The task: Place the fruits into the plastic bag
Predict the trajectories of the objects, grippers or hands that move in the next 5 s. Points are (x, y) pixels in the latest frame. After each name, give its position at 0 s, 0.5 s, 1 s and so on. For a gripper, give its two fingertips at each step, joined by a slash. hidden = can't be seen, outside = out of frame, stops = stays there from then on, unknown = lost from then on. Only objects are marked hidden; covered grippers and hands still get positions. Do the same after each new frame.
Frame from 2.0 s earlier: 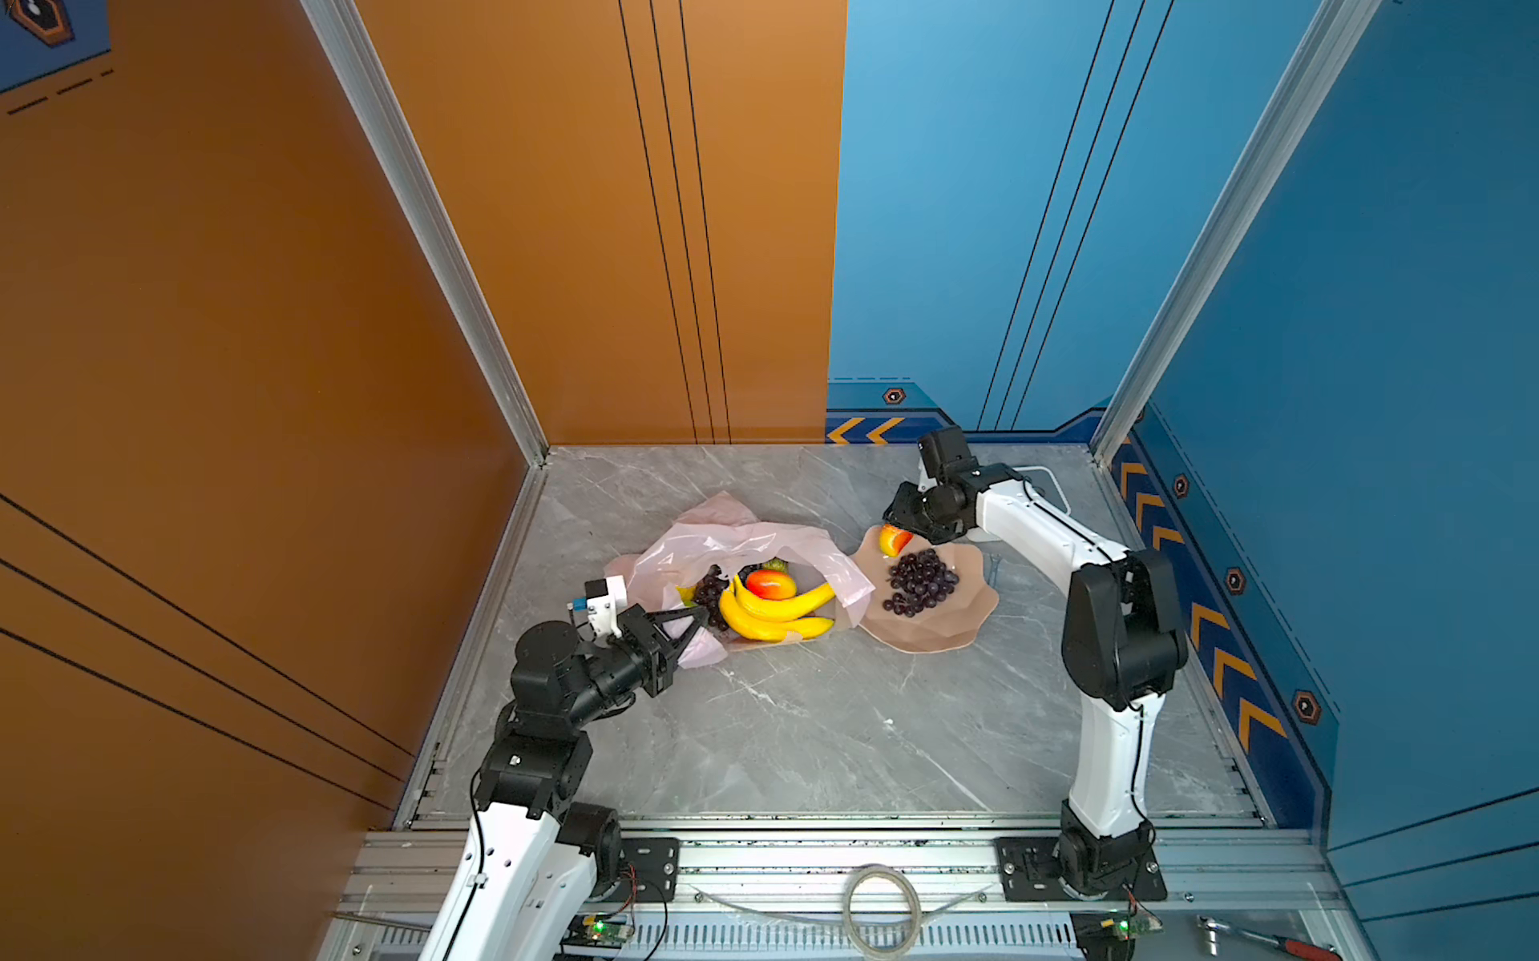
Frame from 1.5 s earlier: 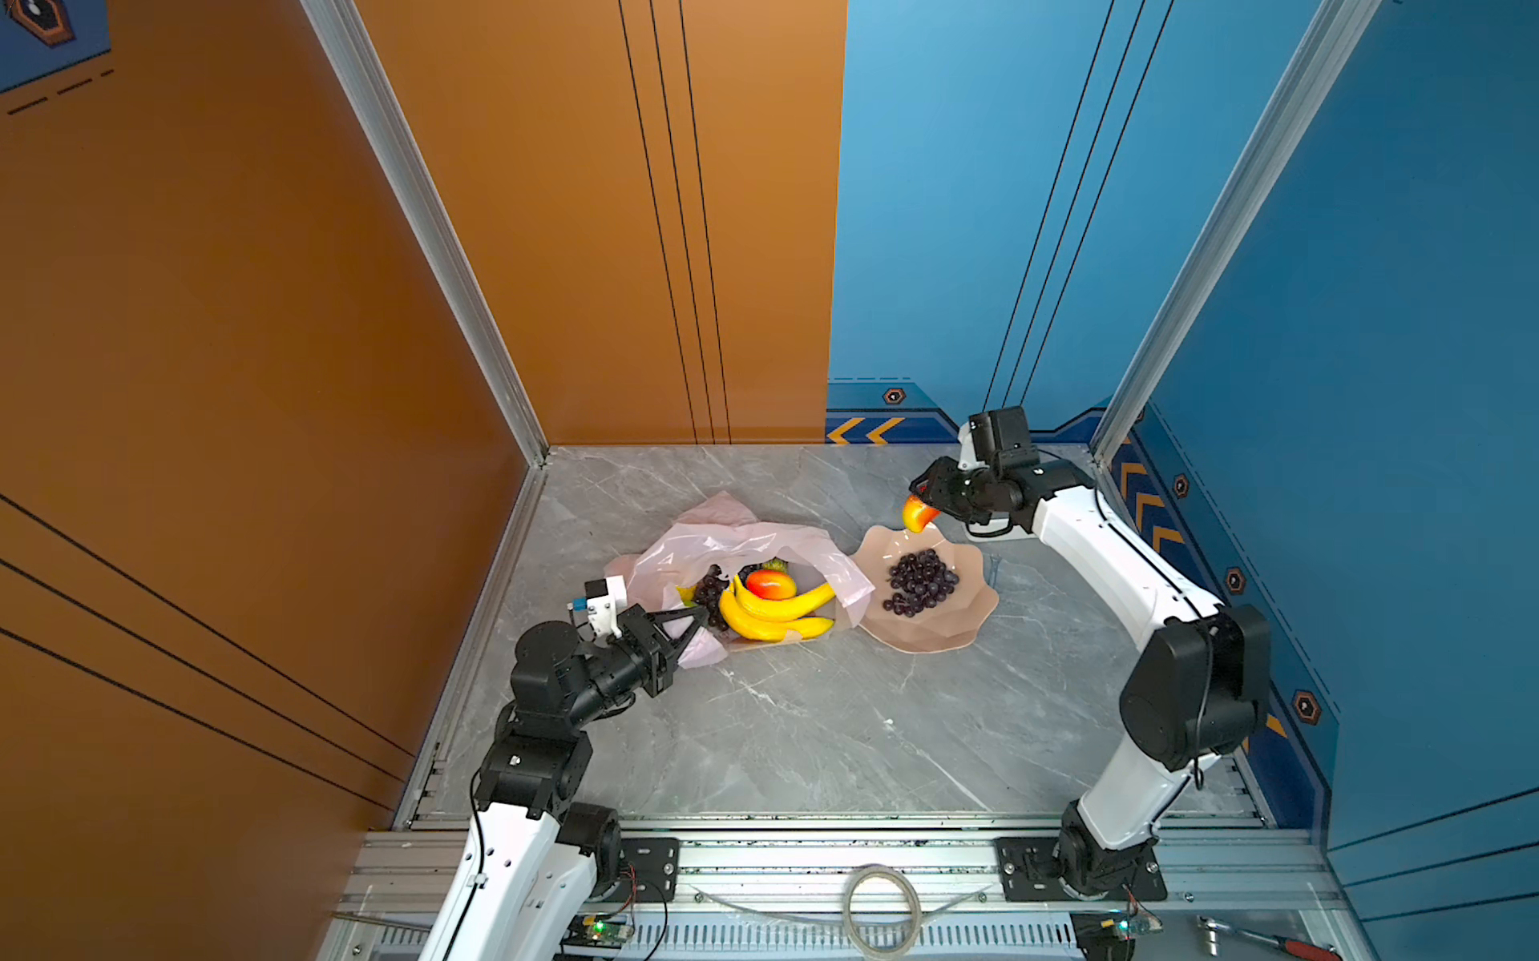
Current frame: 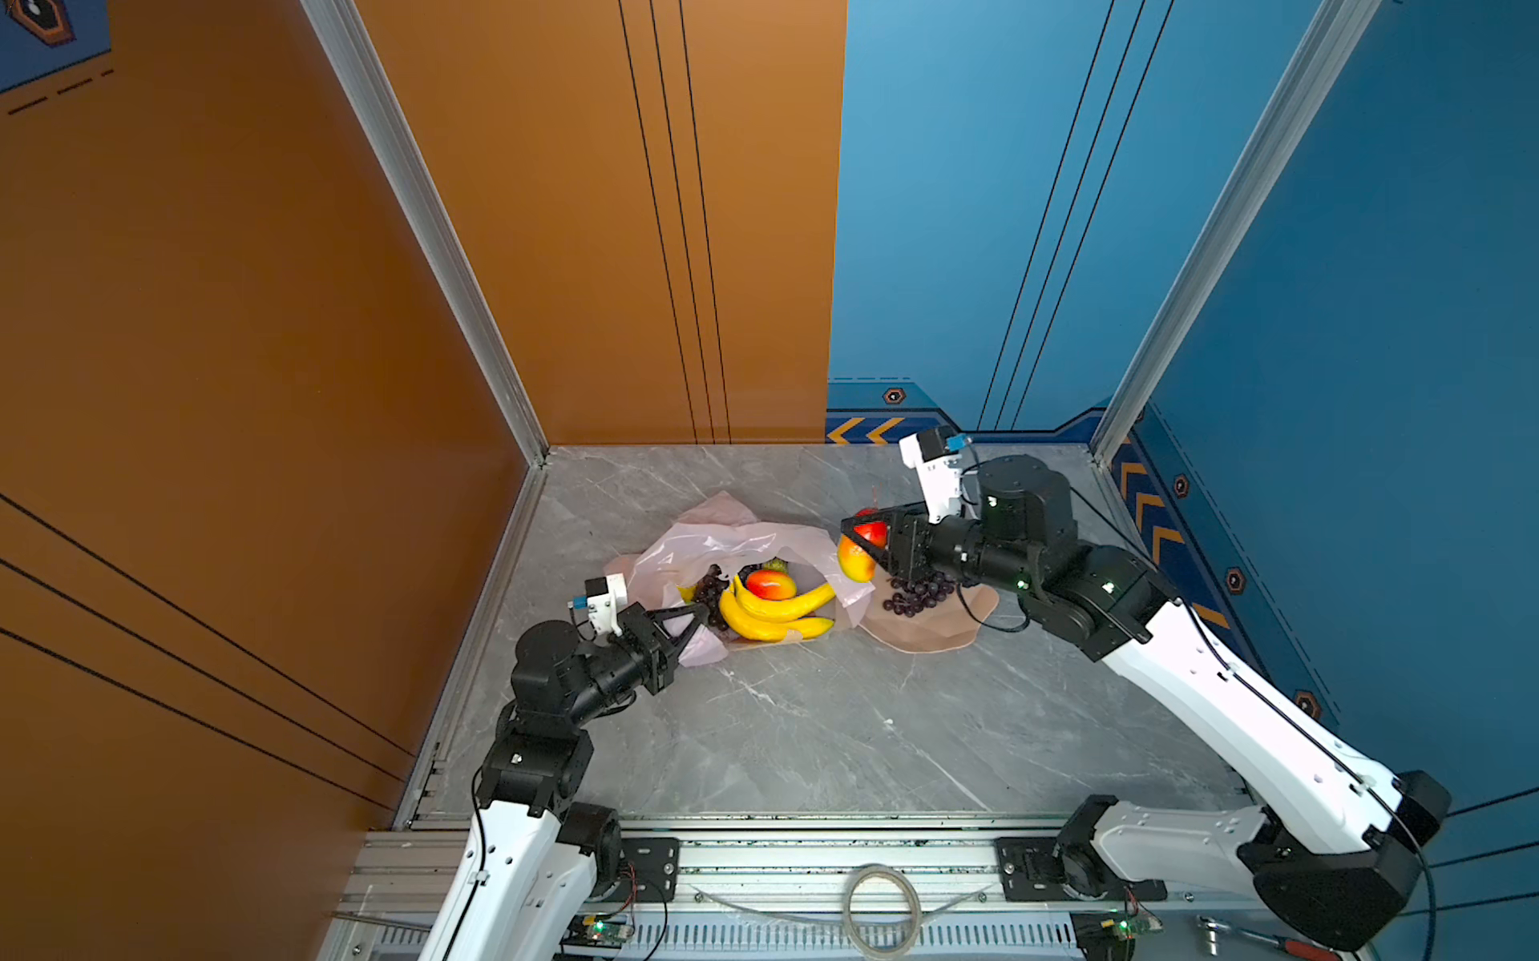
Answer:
red-yellow mango: (861, 550) (805, 579) (750, 608) (745, 619) (730, 603) (715, 600) (711, 609) (719, 623) stops
robot's right gripper: (846, 526)/(868, 520) (778, 573)/(800, 560) (732, 598)/(752, 585) (727, 612)/(745, 604) (715, 582)/(735, 582) (688, 579)/(708, 583) (676, 577)/(709, 585) (674, 577)/(711, 585) (680, 582)/(718, 589) (719, 589)/(766, 588) (791, 553)/(846, 548)

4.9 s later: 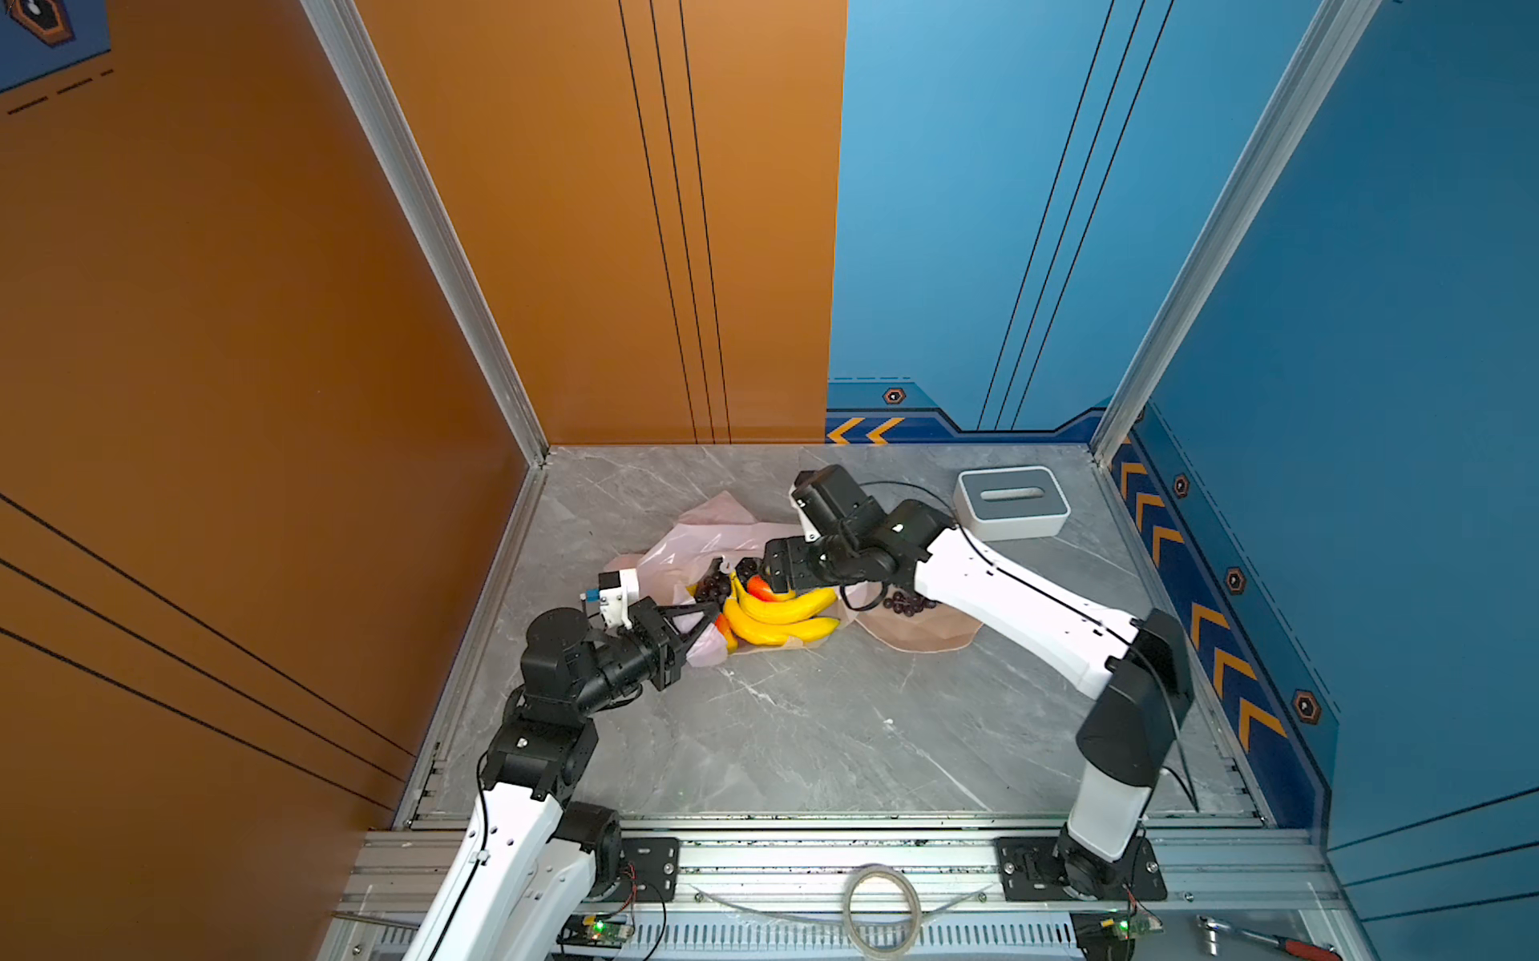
purple grape bunch: (921, 581) (921, 581) (921, 581) (921, 581) (920, 581) (919, 581) (918, 581) (916, 581) (918, 572) (932, 538) (934, 507)
robot's right gripper: (765, 571)/(818, 565) (885, 523)/(947, 530) (932, 567)/(990, 587) (930, 574)/(983, 598) (916, 582)/(966, 608) (904, 571)/(952, 597) (901, 566)/(942, 588) (911, 568)/(934, 579) (918, 556)/(938, 566) (934, 520)/(953, 531) (941, 487)/(958, 499)

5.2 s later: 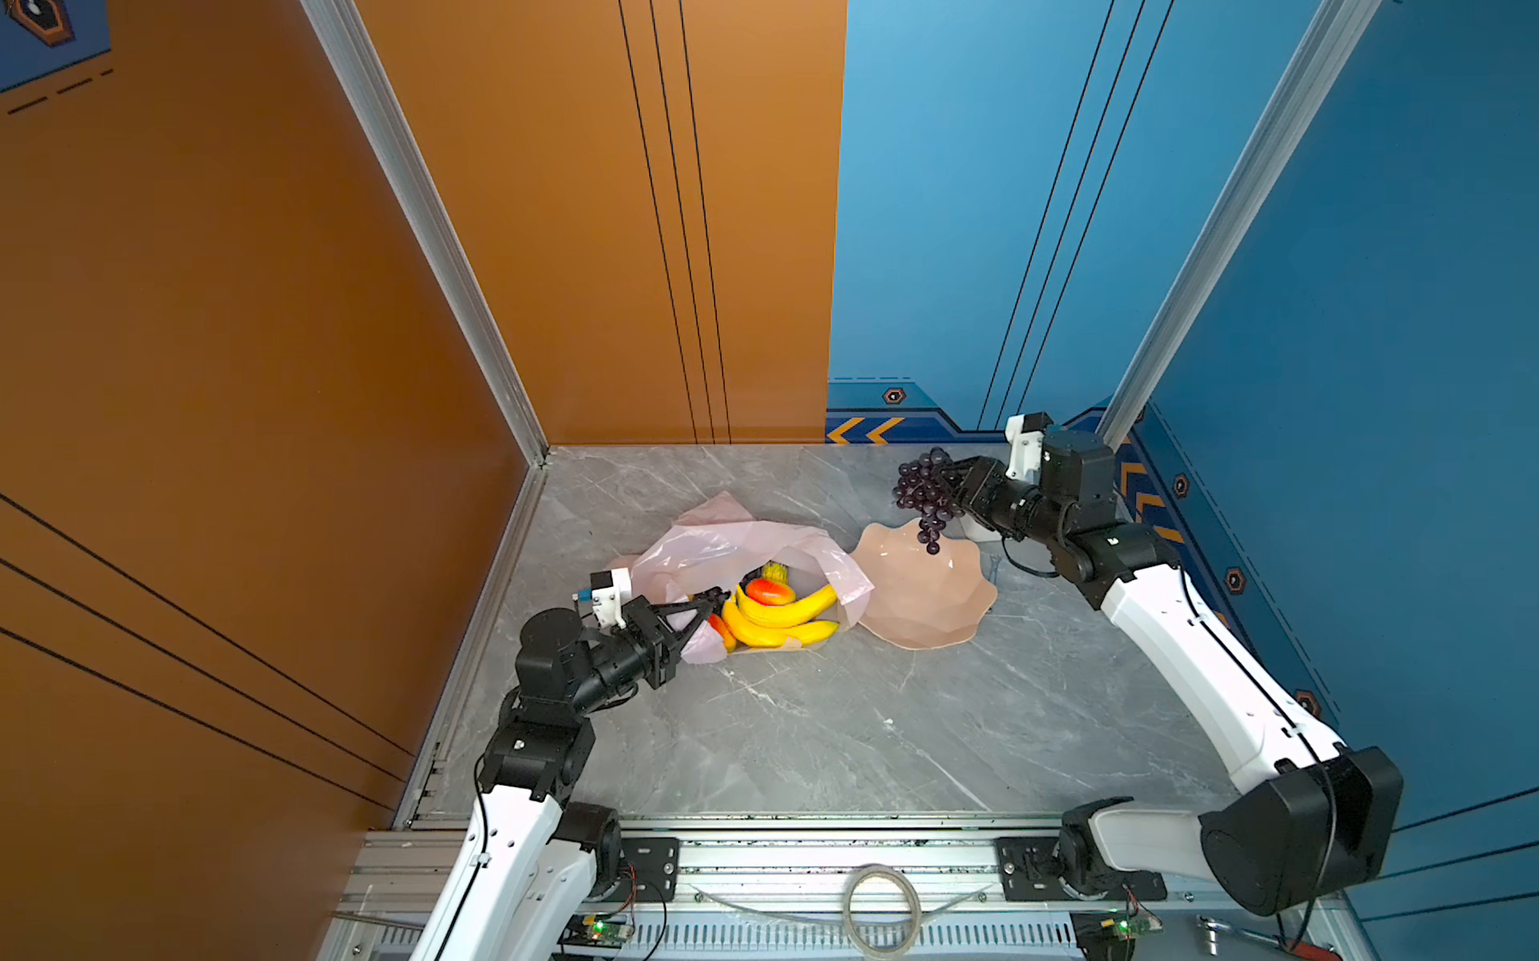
purple grape bunch: (928, 493) (878, 488) (809, 525) (766, 556) (759, 584) (755, 591) (746, 584) (746, 583) (734, 581) stops
robot's right gripper: (935, 471)/(950, 484) (888, 462)/(898, 475) (806, 505)/(818, 517) (768, 532)/(782, 542) (761, 570)/(776, 579) (763, 588)/(778, 598) (744, 548)/(758, 559) (741, 548)/(755, 560) (717, 553)/(736, 558) (715, 566)/(737, 560) (726, 578)/(755, 569)

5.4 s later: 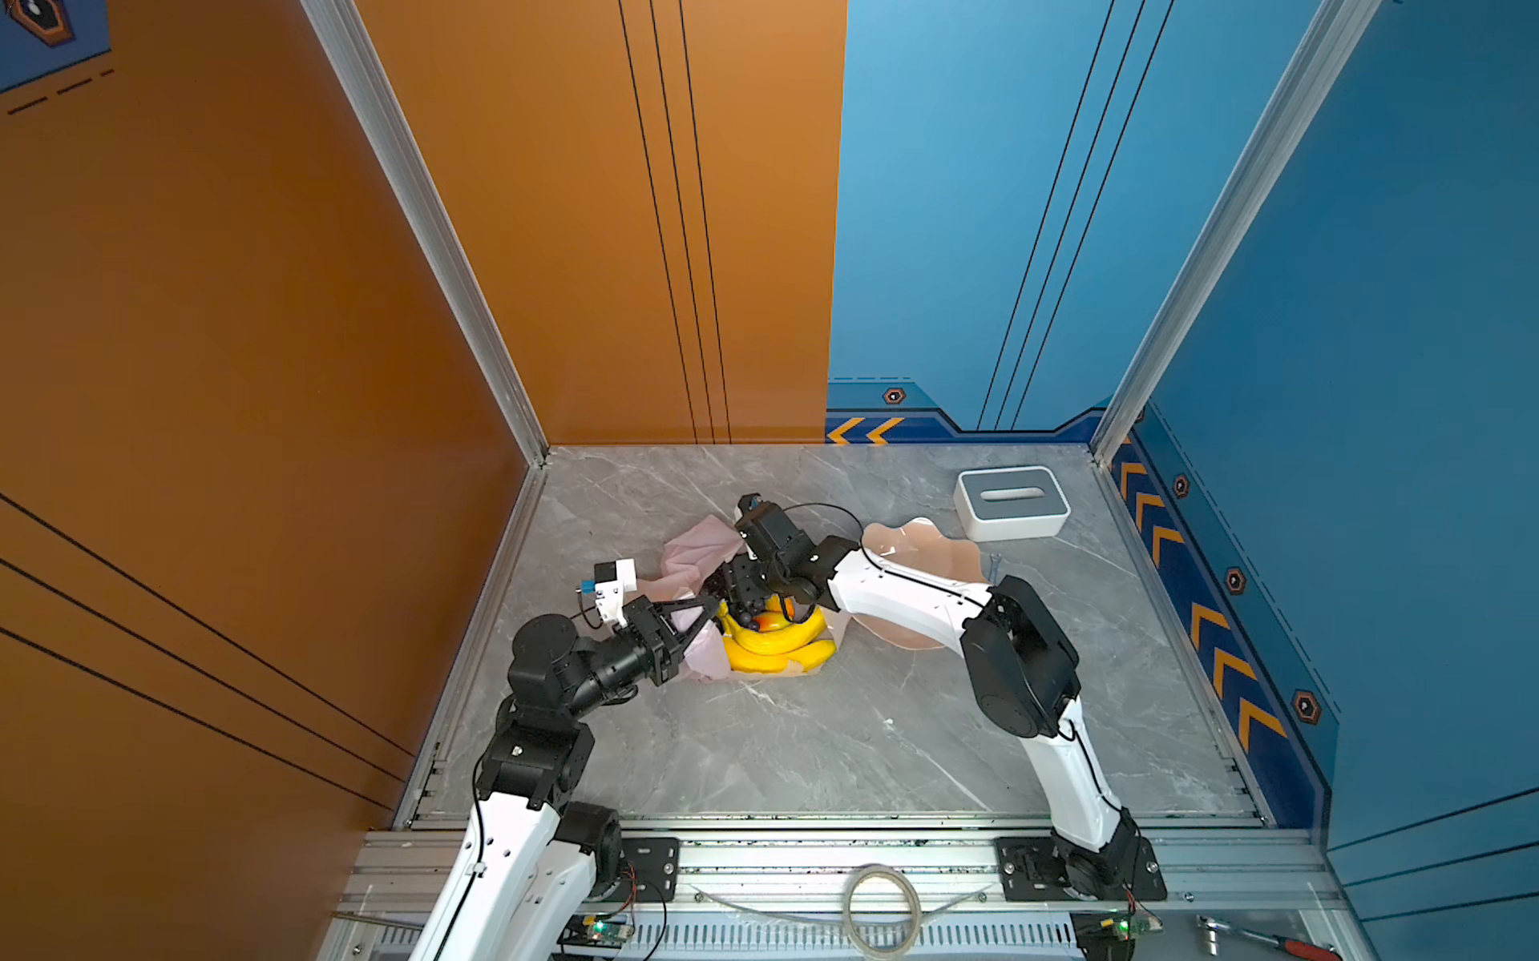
robot's right gripper: (725, 575)/(763, 565) (719, 576)/(770, 563) (718, 576)/(770, 564) (718, 576)/(769, 564) (720, 546)/(772, 538) (756, 560)/(807, 558) (819, 591)/(863, 595) (814, 614)/(866, 603) (799, 606)/(849, 592) (798, 612)/(842, 596) (798, 604)/(831, 591)

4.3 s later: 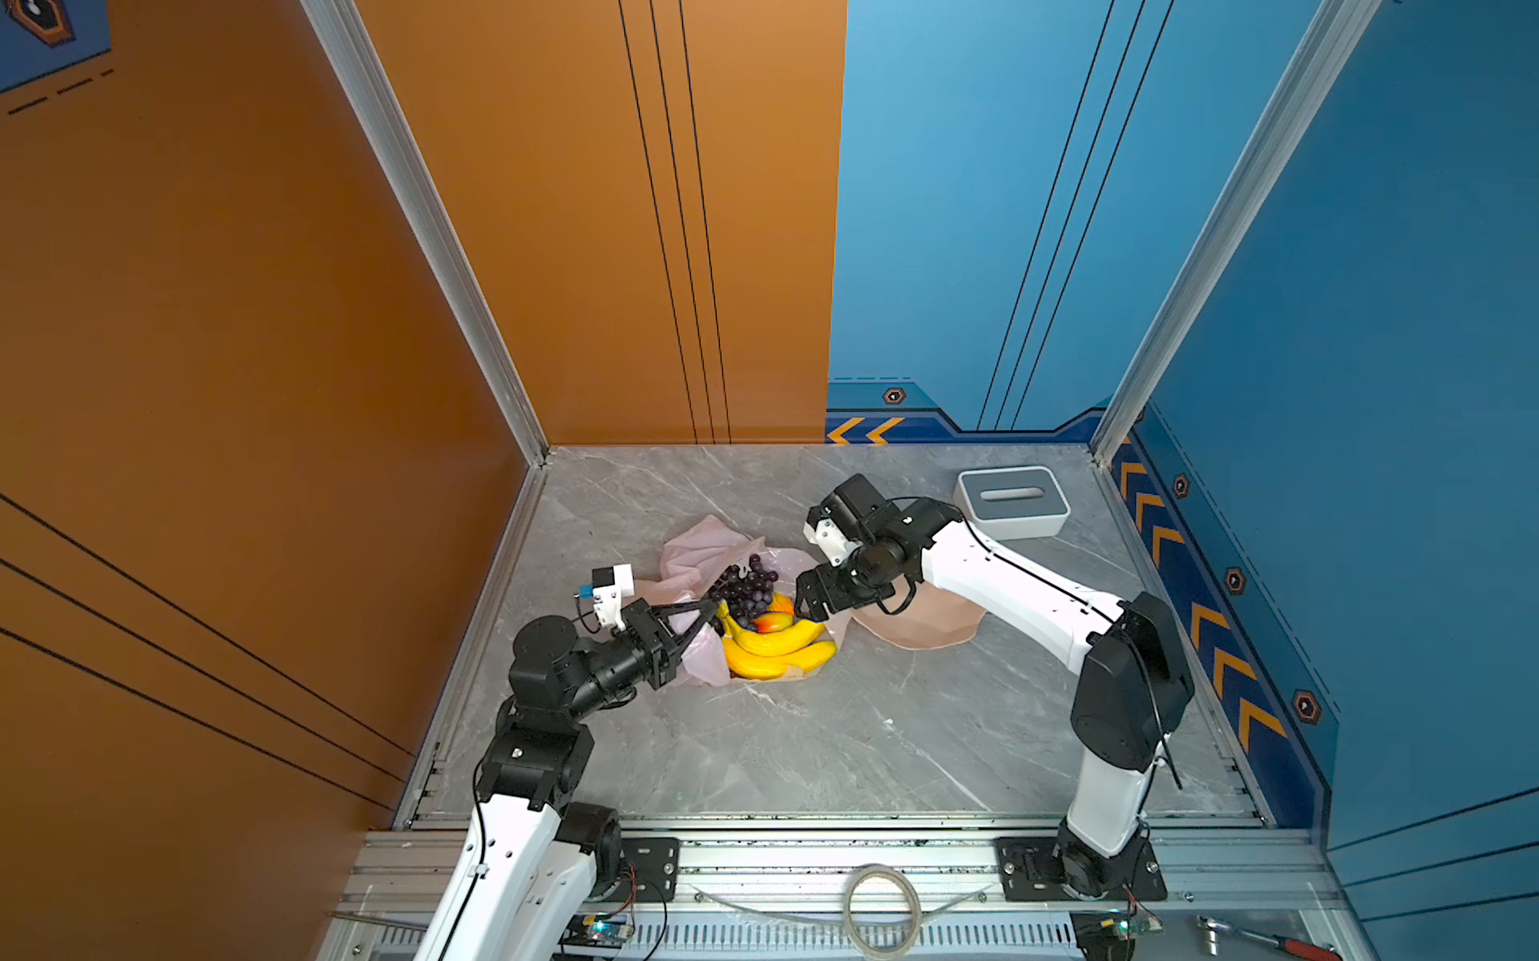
pink plastic bag: (738, 601) (738, 601) (738, 601) (738, 601) (737, 597) (729, 577) (726, 581) (723, 585) (719, 586) (708, 575) (697, 564)
yellow banana bunch: (774, 644) (774, 644) (774, 641) (774, 641) (772, 635) (760, 603) (761, 598) (762, 593) (759, 586) (743, 572) (726, 558)
robot's left gripper: (712, 606)/(712, 605) (712, 606)/(712, 605) (711, 606)/(711, 605) (711, 606)/(711, 605) (710, 603)/(710, 603) (701, 576)/(701, 575) (685, 557)/(685, 556) (654, 541)/(654, 541) (639, 528)/(639, 527) (652, 476)/(653, 475) (683, 437)/(683, 436)
robot's right gripper: (800, 612)/(846, 597) (799, 610)/(838, 596) (804, 601)/(826, 593) (818, 607)/(820, 606) (818, 578)/(819, 578) (796, 518)/(797, 518) (796, 474)/(797, 474) (790, 430)/(791, 430) (778, 404)/(779, 405) (733, 385)/(734, 386) (709, 407)/(710, 407)

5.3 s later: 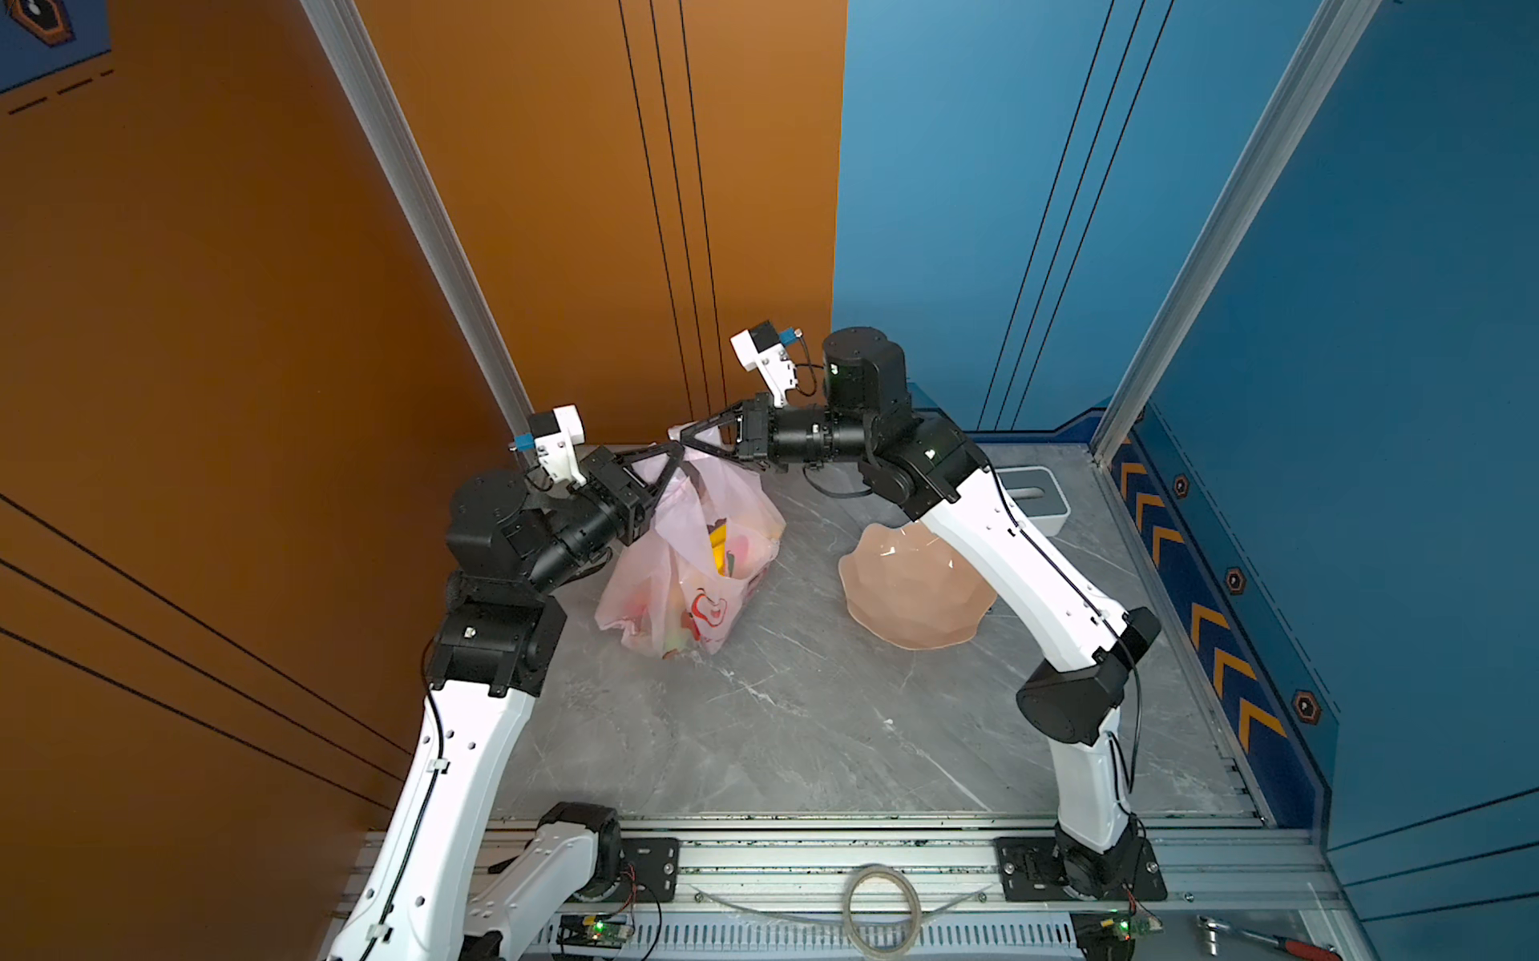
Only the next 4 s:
pink plastic bag: (690, 557) (739, 621) (773, 664) (783, 649) (786, 621) (779, 577) (772, 609) stops
yellow banana bunch: (717, 550) (730, 635) (789, 681) (807, 670) (804, 648) (782, 608) (783, 632) stops
robot's left gripper: (681, 447)/(681, 446) (685, 484)/(685, 483) (729, 511)/(729, 510) (769, 476)/(769, 475) (777, 465)/(777, 464) (762, 441)/(763, 440) (783, 517)/(784, 516) (783, 535)/(794, 518) (737, 541)/(771, 518)
robot's right gripper: (685, 437)/(685, 438) (748, 492)/(749, 492) (807, 518)/(808, 518) (821, 477)/(822, 478) (826, 450)/(827, 451) (841, 427)/(842, 428) (818, 502)/(819, 502) (797, 515)/(813, 522) (801, 507)/(837, 518)

